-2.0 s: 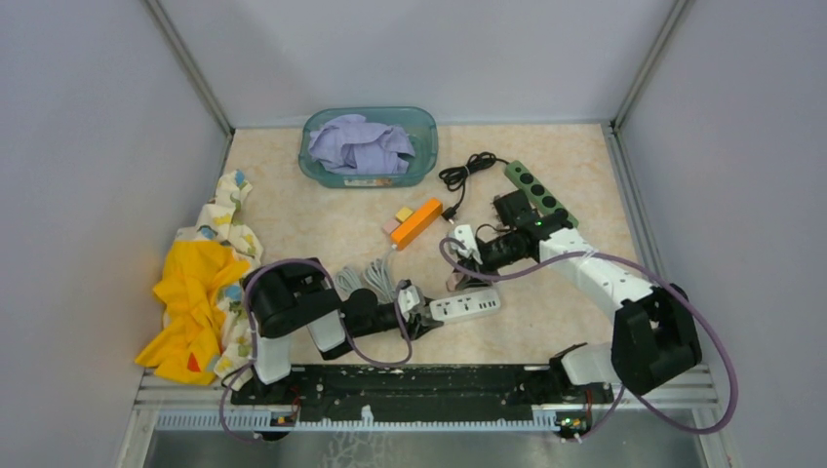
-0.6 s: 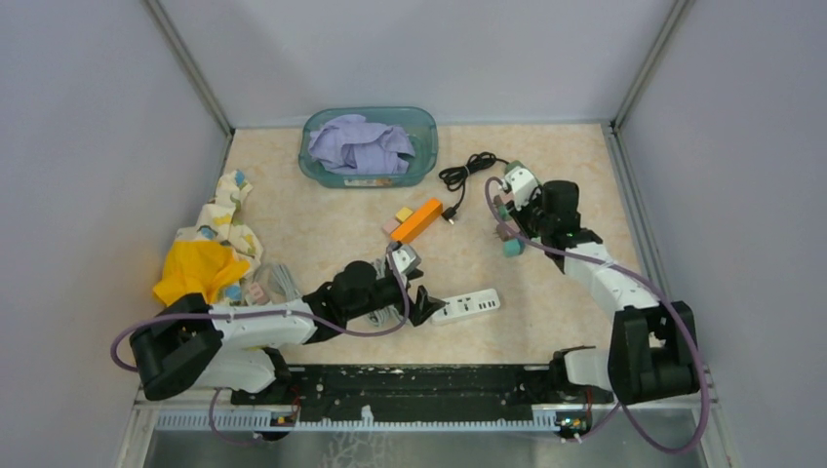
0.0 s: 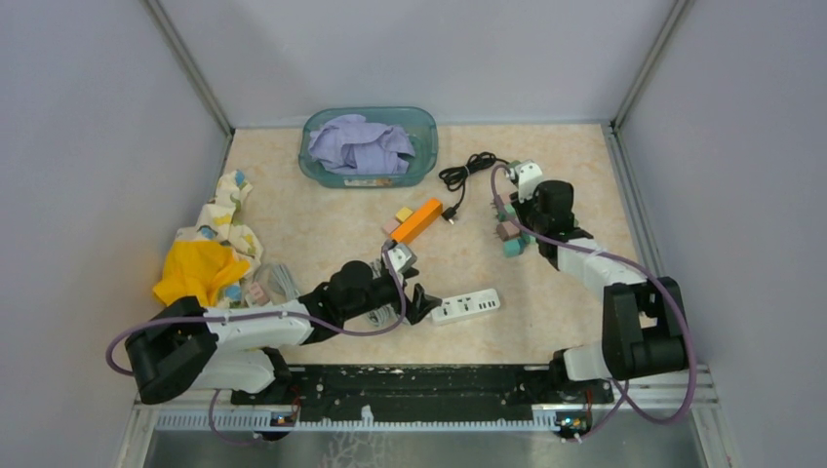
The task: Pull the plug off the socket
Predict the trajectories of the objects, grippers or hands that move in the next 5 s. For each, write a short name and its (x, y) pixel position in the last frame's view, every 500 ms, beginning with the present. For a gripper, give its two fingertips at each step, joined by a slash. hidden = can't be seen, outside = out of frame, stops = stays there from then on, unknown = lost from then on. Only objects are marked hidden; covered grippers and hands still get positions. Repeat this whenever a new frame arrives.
orange power strip: (416, 224) (416, 224) (416, 224) (416, 224) (416, 224) (416, 224) (416, 224) (416, 224) (417, 224) (418, 225) (436, 246)
yellow plug: (403, 213) (403, 213) (403, 213) (403, 213) (403, 213) (403, 213) (403, 213) (403, 213) (404, 213) (406, 214) (425, 232)
pink plug: (390, 226) (390, 226) (390, 226) (390, 226) (390, 226) (390, 226) (390, 226) (390, 226) (391, 226) hidden (417, 248)
grey cable bundle of the white strip: (362, 297) (362, 297) (362, 297) (362, 297) (362, 297) (362, 297) (362, 297) (362, 297) (362, 297) (363, 298) (365, 314)
grey cable bundle of the orange strip: (389, 291) (389, 291) (390, 292) (391, 293) (392, 293) (392, 293) (392, 293) (392, 293) (392, 293) (391, 296) (394, 313)
robot's left gripper: (419, 272)/(441, 299) (416, 273)/(438, 300) (411, 270)/(434, 296) (397, 258)/(422, 280) (381, 248)/(405, 262) (377, 245)/(401, 250) (385, 247)/(399, 249) (394, 254)/(400, 254) (400, 255)/(400, 255) (397, 254)/(397, 254) (406, 268)/(406, 268)
robot's right gripper: (523, 211)/(532, 207) (517, 213)/(528, 207) (509, 218)/(519, 212) (503, 222)/(513, 216) stops

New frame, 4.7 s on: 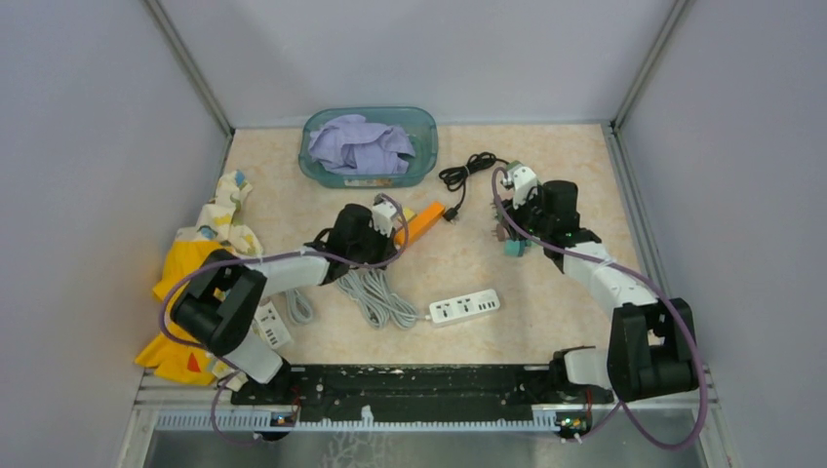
white power strip: (464, 308) (464, 314) (466, 317) (467, 316) (468, 317) (468, 317) (474, 322) (473, 328) stops
orange power strip: (419, 225) (444, 257) (465, 270) (469, 279) (470, 284) (473, 284) (474, 287) stops
yellow plug: (407, 215) (434, 240) (457, 254) (465, 260) (470, 267) (472, 272) (473, 275) stops
pink plug: hidden (417, 248) (439, 264) (447, 269) (452, 274) stops
grey cable bundle of the white strip: (363, 299) (366, 322) (367, 324) (363, 323) (362, 322) (362, 322) (362, 322) (366, 326) stops
grey cable bundle of the orange strip: (390, 297) (395, 322) (398, 322) (396, 319) (395, 318) (395, 318) (397, 319) (397, 323) stops
robot's left gripper: (398, 254)/(398, 254) (412, 278)/(412, 278) (429, 288)/(429, 288) (434, 291)/(434, 291) (436, 293)/(436, 294) (437, 291)/(437, 292) (434, 284)/(439, 299) (428, 282)/(447, 317) (429, 276)/(442, 307) (445, 269)/(454, 295) (451, 270)/(457, 290)
robot's right gripper: (502, 220)/(512, 214) (499, 220)/(509, 213) (482, 243)/(492, 225) (474, 270)/(479, 241) (476, 278)/(479, 247) (470, 287)/(468, 261) (471, 279)/(471, 269) stops

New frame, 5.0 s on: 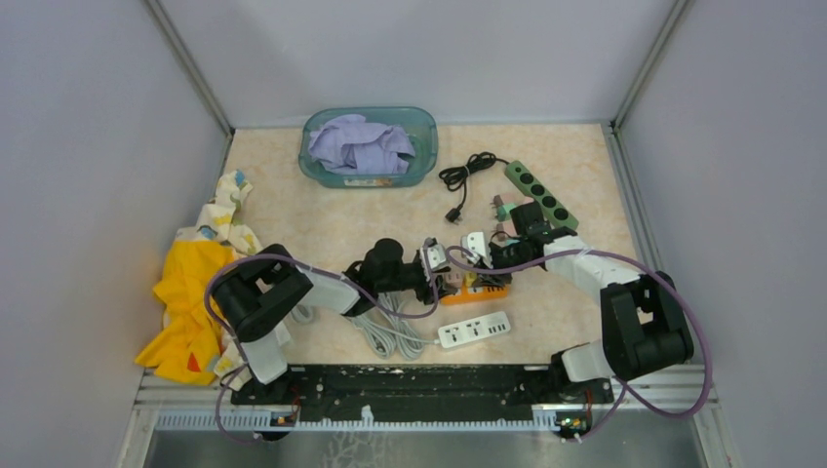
yellow plug: (472, 281) (470, 281) (469, 282) (468, 281) (467, 277) (467, 279) (485, 257) hidden hidden hidden hidden
robot's right gripper: (471, 284)/(470, 274) (469, 282)/(469, 272) (468, 286)/(467, 277) (470, 284)/(469, 275) (466, 281)/(466, 272) (465, 288)/(463, 278) (490, 252)/(492, 243) (533, 220)/(541, 215) (541, 230)/(553, 225) (522, 225)/(539, 213) (477, 287)/(475, 251)

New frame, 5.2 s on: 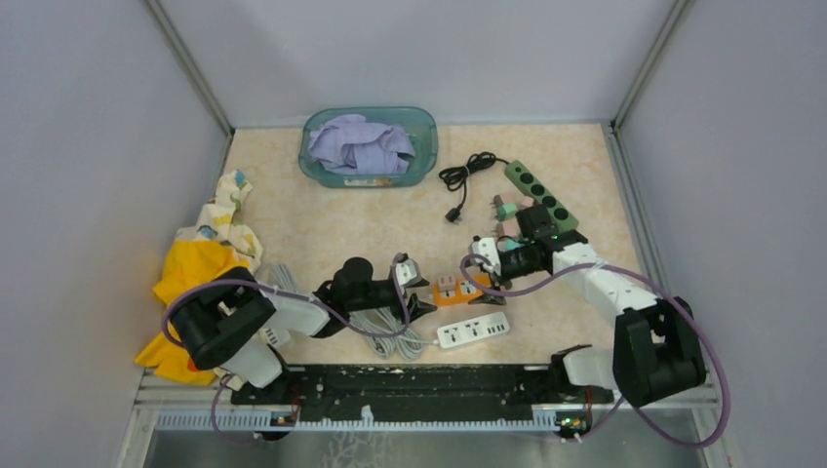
pink plug: (446, 282) (447, 282) (448, 282) (448, 282) (449, 283) (449, 283) (449, 284) (449, 286) (448, 294) (460, 282) (475, 258)
robot's right gripper: (467, 301)/(460, 269) (446, 294)/(443, 277) (444, 288)/(443, 279) (444, 289)/(443, 280) (444, 289)/(443, 280) (449, 293)/(446, 284) (447, 288)/(446, 279) (444, 290)/(442, 281) (449, 299)/(446, 290) (456, 285)/(454, 276) (475, 259)/(475, 250)

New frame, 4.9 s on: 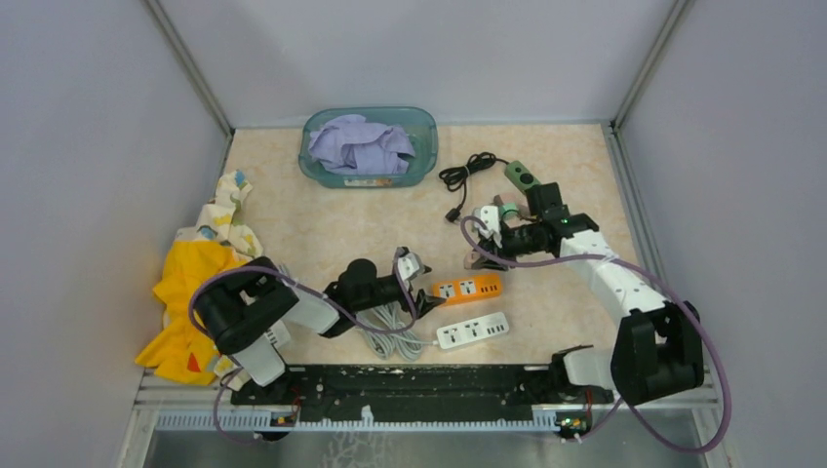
pink plug: (473, 261) (491, 236) (508, 223) (520, 217) (536, 220) hidden hidden (558, 244) stops
robot's left gripper: (432, 270)/(445, 298) (418, 267)/(434, 293) (408, 264)/(427, 289) (401, 265)/(421, 289) (399, 265)/(420, 289) (398, 265)/(419, 288) (388, 264)/(413, 280) (345, 270)/(370, 261) (290, 271)/(308, 257) (276, 290)/(295, 271) (291, 295)/(298, 288)
robot's right gripper: (472, 263)/(472, 254) (489, 237)/(491, 228) (505, 224)/(510, 217) (516, 217)/(521, 210) (531, 214)/(538, 209) (542, 231)/(555, 225) (536, 221)/(554, 212) (516, 226)/(529, 211) stops

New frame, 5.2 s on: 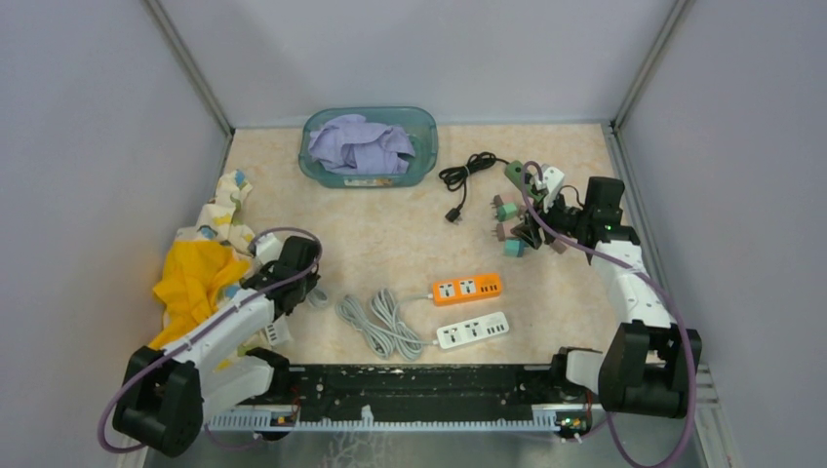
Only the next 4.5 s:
white power strip with pink plug: (269, 314) hidden hidden hidden (346, 247) (348, 245) (353, 244) (389, 262) (407, 268) (406, 271)
small grey cable bundle: (304, 286) (360, 245) (407, 262) (428, 269) (428, 269) (428, 269) (428, 269) (434, 277) (438, 282) (439, 282)
robot's left gripper: (303, 279)/(305, 277) (360, 244)/(364, 242) (413, 260)/(418, 260) (429, 256)/(448, 263) (376, 226)/(402, 252) (332, 227)/(357, 252) (337, 247)/(352, 265) (367, 255)/(376, 269) (390, 266)/(397, 281) (393, 265)/(406, 287)
robot's right gripper: (511, 229)/(523, 214) (511, 229)/(523, 214) (511, 229)/(523, 213) (511, 229)/(523, 213) (510, 229)/(522, 214) (509, 230)/(520, 214) (508, 230)/(519, 214) (498, 238)/(507, 219) (456, 271)/(449, 239) (437, 258)/(433, 236)

